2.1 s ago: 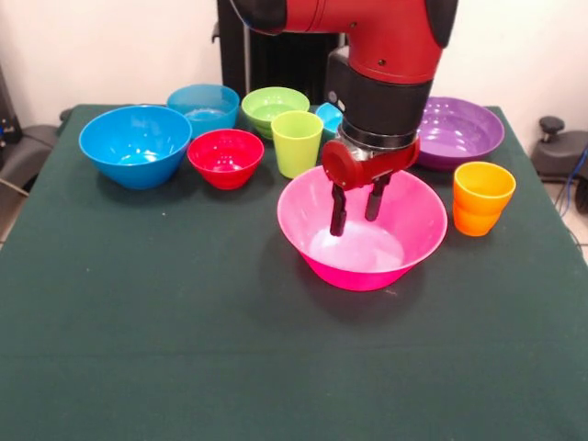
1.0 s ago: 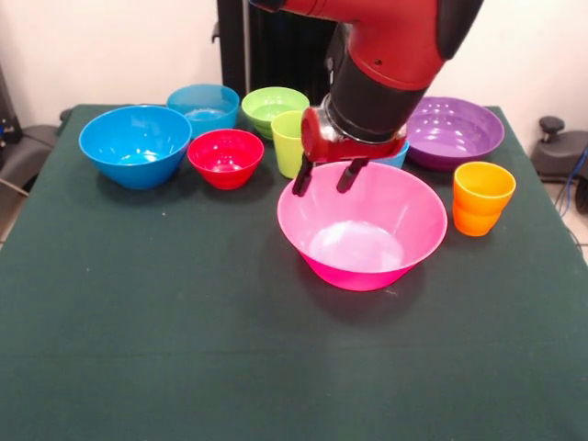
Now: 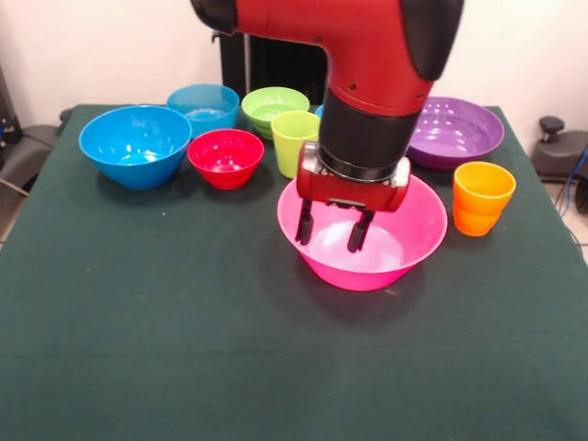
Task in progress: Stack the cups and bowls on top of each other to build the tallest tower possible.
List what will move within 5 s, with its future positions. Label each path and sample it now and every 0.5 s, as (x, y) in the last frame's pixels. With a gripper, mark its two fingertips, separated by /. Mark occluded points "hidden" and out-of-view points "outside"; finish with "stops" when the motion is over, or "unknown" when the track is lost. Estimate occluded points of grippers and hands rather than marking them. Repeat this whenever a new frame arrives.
large pink bowl: (362, 226) (362, 226) (362, 226) (362, 226) (362, 226) (362, 226) (362, 226) (362, 226) (345, 230) stops
gripper: (353, 248)/(316, 242) (342, 238)/(302, 231) (469, 181)/(424, 173) (579, 153)/(533, 145) (557, 177)/(517, 168) (524, 196)/(488, 185) (517, 205)/(485, 192) (491, 209)/(461, 194) (450, 212)/(421, 196) (459, 212)/(430, 196) (505, 202)/(474, 187)

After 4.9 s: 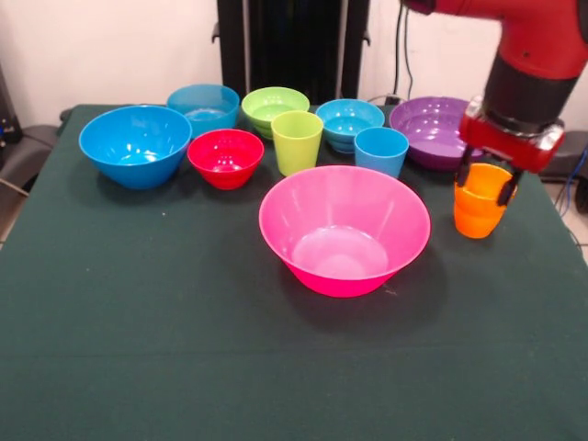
orange cup: (483, 200) (483, 200) (483, 200) (484, 200) (486, 199) (481, 199) (485, 201) (484, 199) (478, 194) (479, 195) (500, 224)
gripper: (491, 206)/(461, 191) (552, 191)/(517, 178) (571, 197)/(536, 184) (564, 206)/(531, 193) (565, 207)/(533, 194) (547, 194)/(516, 180) (520, 187)/(490, 172) (515, 200)/(486, 186) (508, 212)/(479, 198) (514, 203)/(484, 189) (534, 173)/(503, 160)

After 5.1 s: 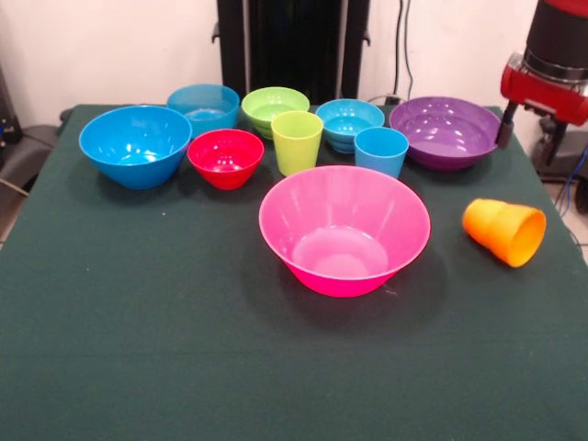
gripper: (539, 165)/(507, 151) (530, 164)/(498, 149) (470, 186)/(444, 168) (438, 183)/(418, 159) (473, 191)/(456, 163) (538, 219)/(518, 189) (541, 260)/(522, 228) (535, 261)/(518, 231) outside/(575, 185) outside/(585, 138) (555, 158)/(541, 124)

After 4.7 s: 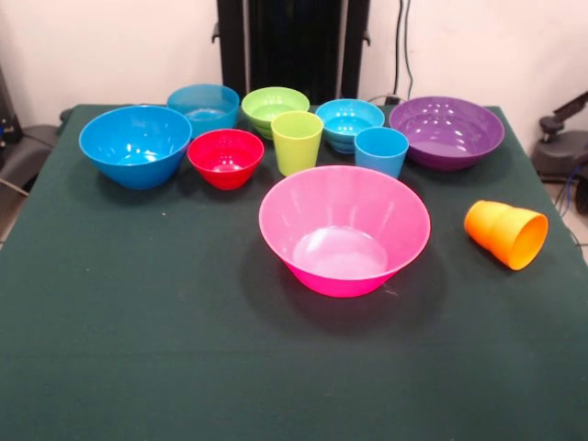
orange cup: (507, 234) (507, 234) (507, 234) (507, 234) (508, 232) (514, 230) (526, 231) (535, 227) stops
gripper: (581, 161)/(565, 128) (548, 160)/(534, 127) (533, 188)/(519, 156) (516, 206)/(503, 174) (508, 218)/(495, 187) (532, 251)/(517, 221) (550, 254)/(534, 224) (563, 246)/(546, 217) (577, 226)/(560, 196) (579, 203)/(563, 172) (575, 214)/(557, 184)

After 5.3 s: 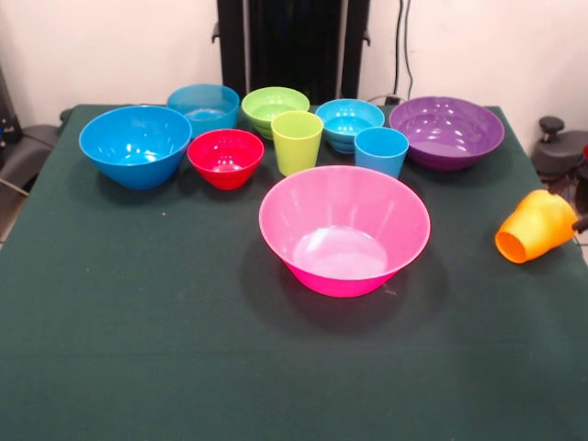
orange cup: (537, 226) (537, 224) (533, 218) (531, 218) (529, 217) (522, 216) (513, 217) (498, 220) (484, 223) stops
gripper: (573, 227)/(555, 199) (575, 227)/(556, 199) (575, 223)/(557, 195) (575, 223)/(556, 196) (571, 221)/(553, 195) (558, 217)/(540, 191) (550, 216)/(531, 190) (532, 219)/(512, 194) (513, 221)/(493, 196) (517, 213)/(497, 189) (514, 206)/(499, 182)

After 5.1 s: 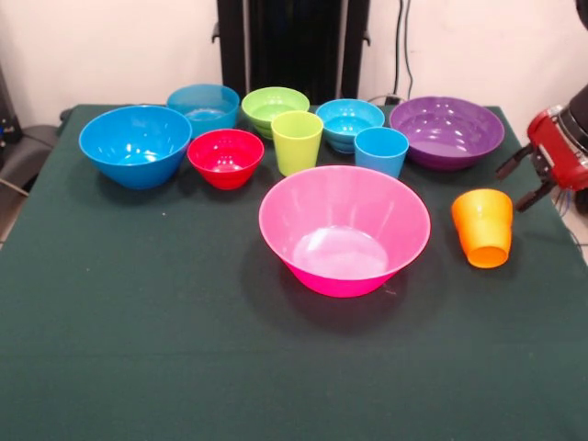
gripper: (514, 206)/(499, 182) (513, 225)/(504, 206) (511, 232)/(501, 215) (510, 234)/(501, 217) (532, 218)/(522, 201) (548, 189)/(537, 175) (508, 159)/(500, 145) (472, 153)/(466, 138) (461, 167)/(455, 152) (462, 176)/(455, 161) (511, 231)/(488, 224)

